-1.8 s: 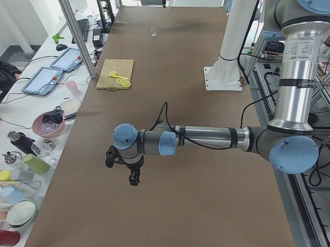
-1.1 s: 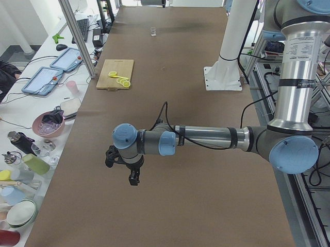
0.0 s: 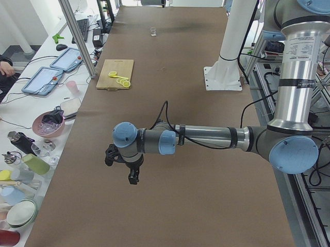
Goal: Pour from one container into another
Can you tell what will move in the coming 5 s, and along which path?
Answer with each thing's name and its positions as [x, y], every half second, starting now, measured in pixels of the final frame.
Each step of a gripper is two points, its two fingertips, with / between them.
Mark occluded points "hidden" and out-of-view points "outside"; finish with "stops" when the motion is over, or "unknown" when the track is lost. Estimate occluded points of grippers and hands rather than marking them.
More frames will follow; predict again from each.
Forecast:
robot's left gripper: [137, 180]/[141, 162] [137, 180]/[140, 162] [137, 180]/[140, 161] [136, 179]/[140, 161] [134, 177]/[138, 159] [130, 172]/[135, 154] [127, 165]/[132, 148] [136, 145]/[139, 129] [141, 129]/[143, 115] [143, 120]/[146, 108] [147, 118]/[150, 105]
robot's right gripper: [164, 8]/[164, 4] [164, 8]/[164, 4] [163, 8]/[164, 4] [162, 9]/[162, 5] [161, 10]/[160, 6] [162, 11]/[159, 7] [161, 14]/[158, 10] [164, 18]/[159, 15] [161, 24]/[154, 21] [158, 27]/[152, 24] [158, 29]/[152, 26]

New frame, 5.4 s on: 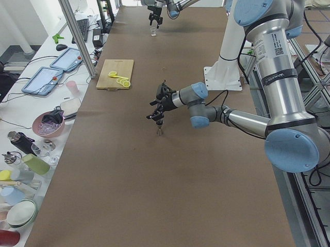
robot's left gripper: [147, 117]/[150, 105] [149, 121]/[152, 108] [152, 124]/[154, 112] [153, 125]/[156, 113] [152, 128]/[155, 116] [152, 130]/[155, 119] [154, 131]/[156, 120] [154, 132]/[157, 121] [154, 132]/[157, 122] [155, 133]/[157, 122] [154, 130]/[155, 125]

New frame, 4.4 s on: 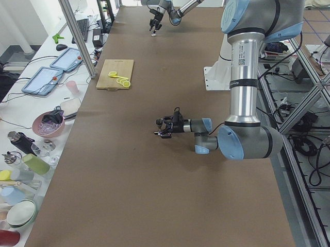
small clear glass beaker: [153, 31] [151, 31] [149, 30] [147, 28] [145, 27] [144, 28] [143, 29] [145, 29] [146, 30] [149, 32] [151, 34]
steel jigger: [160, 127] [160, 127] [159, 127] [159, 127] [160, 125] [161, 118] [162, 111] [165, 106] [166, 101] [165, 94] [163, 87]
robot's left gripper: [154, 133]/[157, 122] [154, 131]/[156, 124] [154, 129]/[155, 126] [154, 129]/[155, 126] [155, 127]/[155, 125] [155, 121]/[156, 119] [158, 114]/[159, 111] [161, 109]/[162, 106] [162, 104]/[164, 101] [166, 98]/[168, 96] [165, 88]/[167, 86]
robot's right gripper: [154, 34]/[151, 32] [154, 34]/[150, 32] [153, 33]/[149, 31] [148, 30]/[145, 28] [146, 29]/[142, 28] [145, 31]/[140, 30] [145, 31]/[140, 30] [146, 32]/[142, 31] [148, 32]/[143, 31] [150, 34]/[145, 33] [154, 37]/[148, 35]

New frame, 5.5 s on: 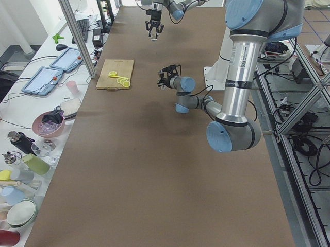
robot's left gripper: [159, 81]/[161, 80] [147, 77]/[150, 77] [142, 73]/[145, 73] [143, 68]/[145, 68] [148, 63]/[150, 63] [152, 58]/[155, 58] [152, 56]/[155, 56] stops

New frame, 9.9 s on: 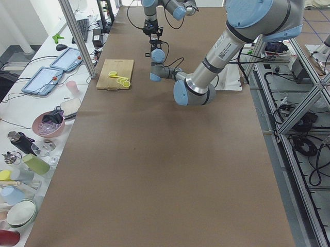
small clear glass beaker: [154, 38] [154, 34] [154, 31] [156, 29] [157, 26] [158, 26] [158, 26] stops
steel jigger: hidden hidden hidden hidden [156, 68] [159, 75] [162, 82] [166, 89] [164, 97] [161, 106] [159, 111]
robot's left gripper: [153, 55]/[155, 55] [152, 55]/[155, 55] [152, 55]/[155, 56] [153, 60]/[156, 60] [154, 67]/[157, 67] [157, 71]/[159, 71] [163, 81]/[165, 81] [161, 89]/[163, 88] [157, 99]/[159, 97] [155, 107]/[156, 105] [154, 116]/[155, 114]
robot's right gripper: [159, 40]/[153, 40] [156, 39]/[150, 38] [157, 34]/[151, 32] [158, 29]/[153, 27] [159, 29]/[154, 27] [160, 28]/[155, 26] [161, 29]/[157, 27] [161, 30]/[157, 28] stops

